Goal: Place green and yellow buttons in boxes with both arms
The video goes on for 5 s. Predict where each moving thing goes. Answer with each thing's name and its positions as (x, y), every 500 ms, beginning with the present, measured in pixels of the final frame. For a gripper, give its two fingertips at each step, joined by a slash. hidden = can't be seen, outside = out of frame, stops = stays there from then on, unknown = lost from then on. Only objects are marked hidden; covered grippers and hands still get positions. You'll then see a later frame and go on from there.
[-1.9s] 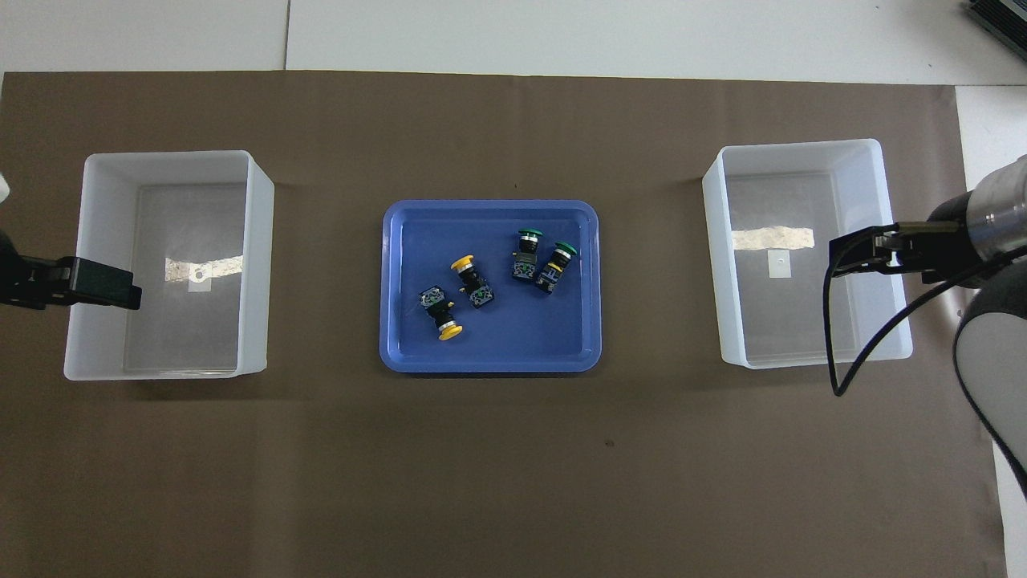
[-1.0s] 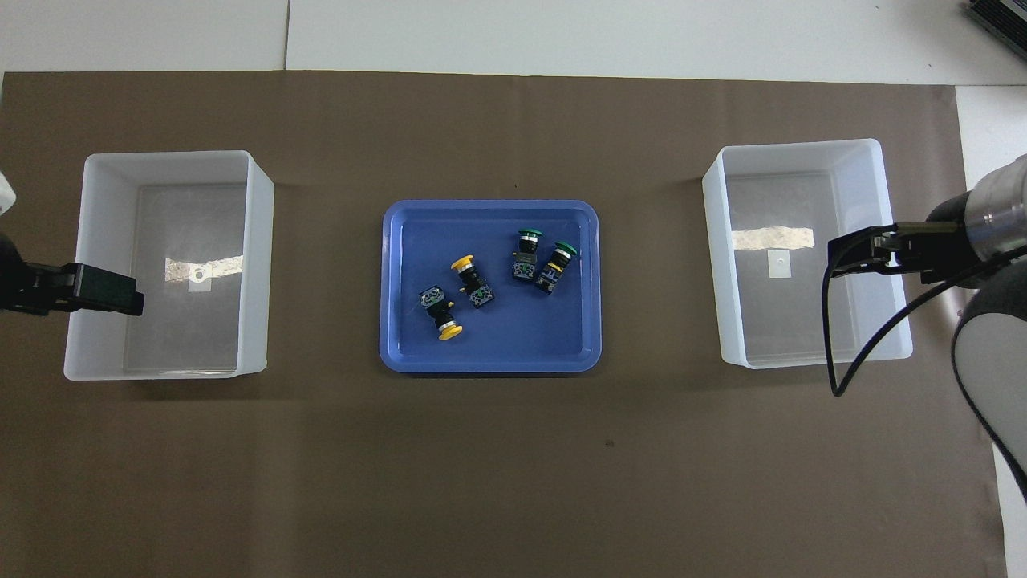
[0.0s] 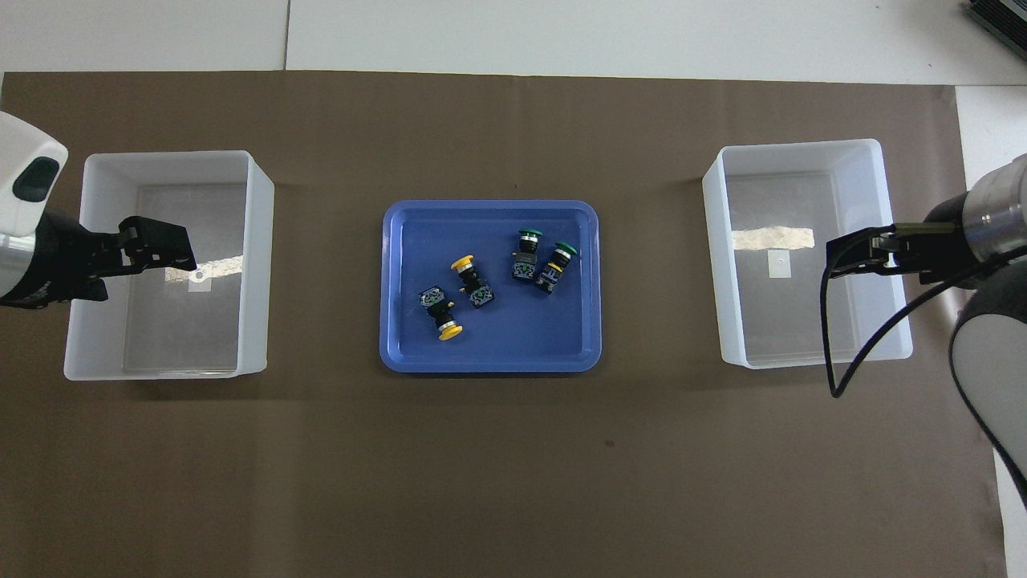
yellow push button: (441, 313) (441, 313) (441, 313) (441, 313) (441, 313) (414, 300) (317, 272) (207, 258) (189, 274) (191, 292) (203, 307)
green push button: (555, 267) (555, 267) (555, 267) (555, 267) (555, 267) hidden hidden hidden hidden (666, 215) (759, 199)
robot's left gripper: (185, 259)/(102, 288) (309, 227)/(247, 273) (410, 259)/(364, 303) (452, 287)/(410, 325) (447, 295)/(423, 317) (422, 284)/(402, 301) (324, 249)/(302, 269) (211, 234)/(187, 253) (201, 250)/(177, 264) (201, 275)/(177, 285) (215, 286)/(177, 300)
robot's right gripper: (921, 273)/(834, 268) (908, 261)/(822, 256) (773, 242)/(699, 225) (658, 245)/(597, 224) (615, 256)/(558, 237) (585, 268)/(536, 254) (581, 272)/(540, 260) (564, 275)/(546, 270) (563, 270)/(544, 265) (651, 222)/(630, 218) (789, 203)/(765, 204)

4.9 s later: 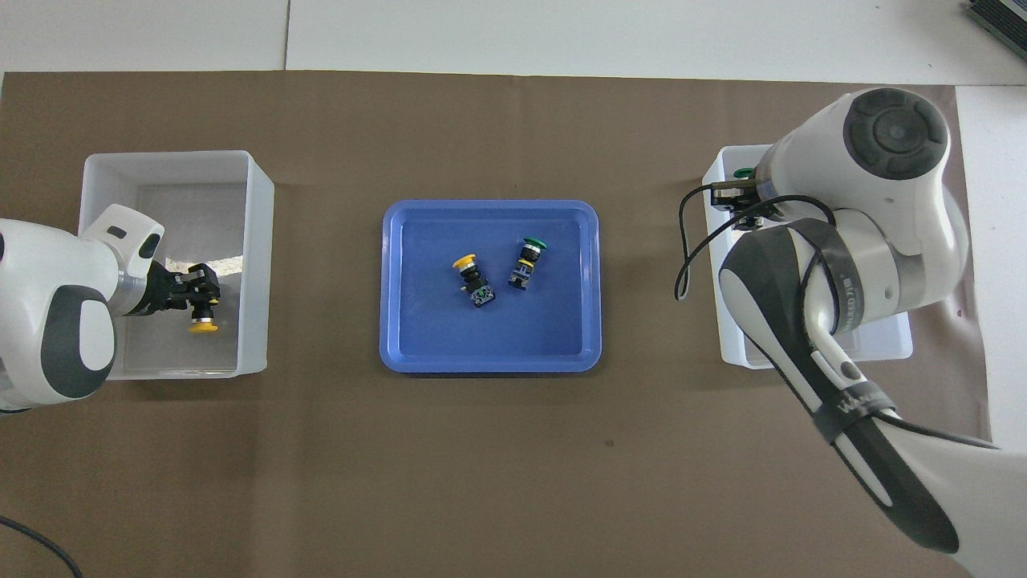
yellow push button: (472, 281) (472, 281) (472, 281) (472, 281) (472, 281) (472, 281) (472, 281) (472, 281) (472, 281) hidden (310, 233)
green push button: (746, 198) (806, 202) (799, 201) (798, 201) (798, 201) hidden hidden hidden (798, 201) stops
robot's left gripper: (212, 289)/(183, 300) (202, 257)/(144, 277) (230, 226)/(164, 248) (377, 231)/(318, 264) (453, 247)/(404, 283) (486, 265)/(441, 299) (490, 266)/(446, 300) (488, 269)/(449, 299) (481, 275)/(459, 291) (457, 263)/(437, 278) (320, 224)/(298, 243)
robot's right gripper: (760, 204)/(736, 204) (819, 207)/(797, 210) (811, 204)/(791, 208) (817, 195)/(782, 202) (830, 179)/(770, 189) (772, 185)/(709, 184) (734, 196)/(672, 189) (690, 212)/(630, 201) (671, 218)/(613, 206) (650, 224)/(592, 210) (609, 244)/(552, 233)

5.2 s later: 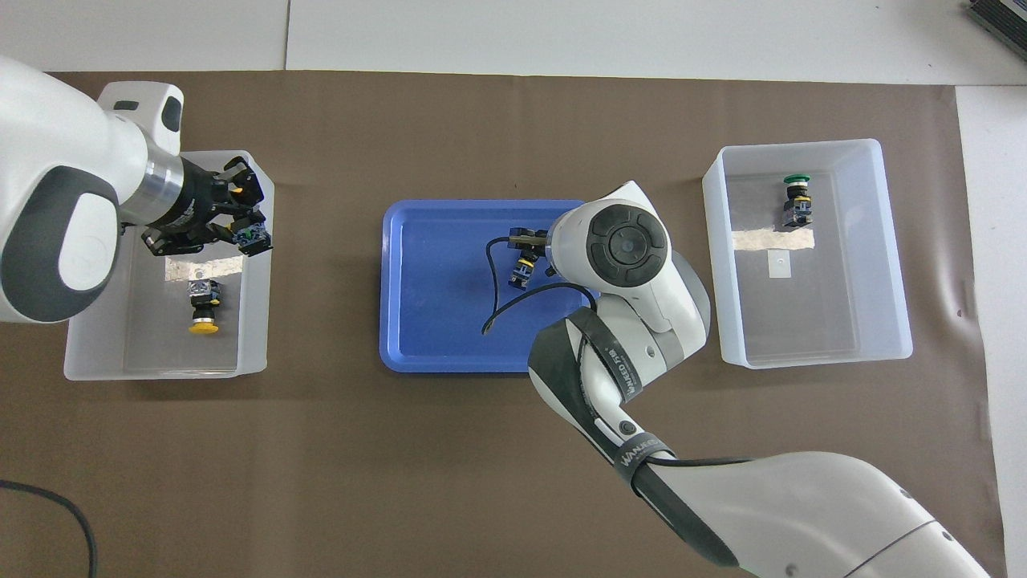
yellow push button: (246, 223) (152, 230) (151, 241) (164, 252) (174, 258) stops
green push button: (526, 263) (526, 263) (527, 263) (560, 243) (698, 217) (772, 208) (775, 207) (783, 210) stops
robot's left gripper: (261, 215)/(239, 234) (160, 227)/(134, 240) (158, 240)/(131, 246) (172, 252)/(145, 256) (184, 247)/(123, 256) (147, 233)/(74, 239) (195, 276)/(114, 273) (182, 280)/(97, 282) (123, 273)/(27, 277) (132, 284)/(39, 285) (130, 284)/(39, 287)
robot's right gripper: (590, 250)/(533, 241) (551, 263)/(496, 257) (550, 267)/(511, 266) (573, 244)/(553, 242) (719, 213)/(696, 213) (797, 213)/(775, 217) (781, 203)/(761, 207) (808, 199)/(770, 202) (844, 187)/(781, 190) (893, 225)/(817, 226) (933, 253)/(847, 253)

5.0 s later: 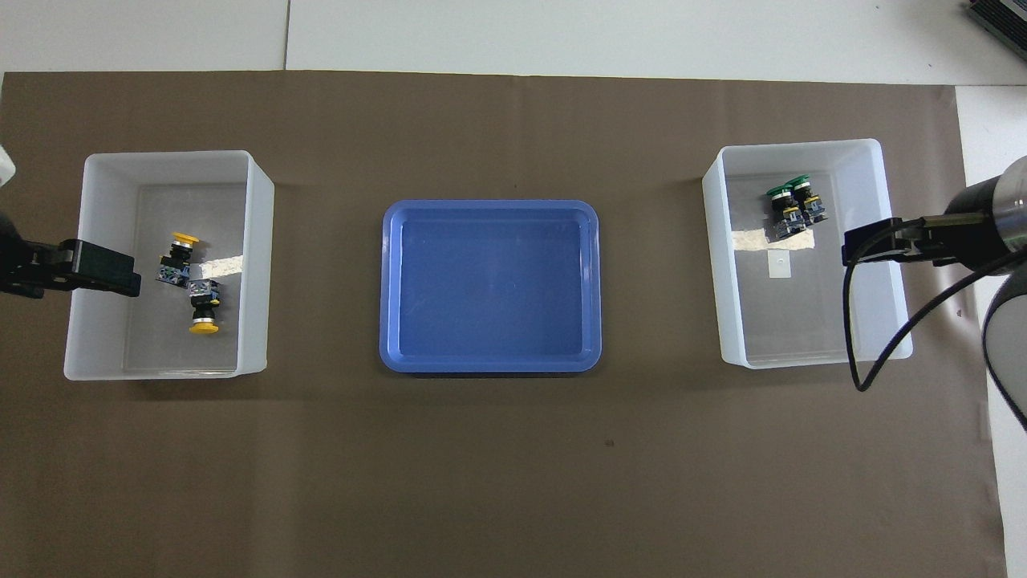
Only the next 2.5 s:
robot's right gripper: (934, 254)/(849, 255) (930, 270)/(845, 270) (916, 274)/(832, 276) stops

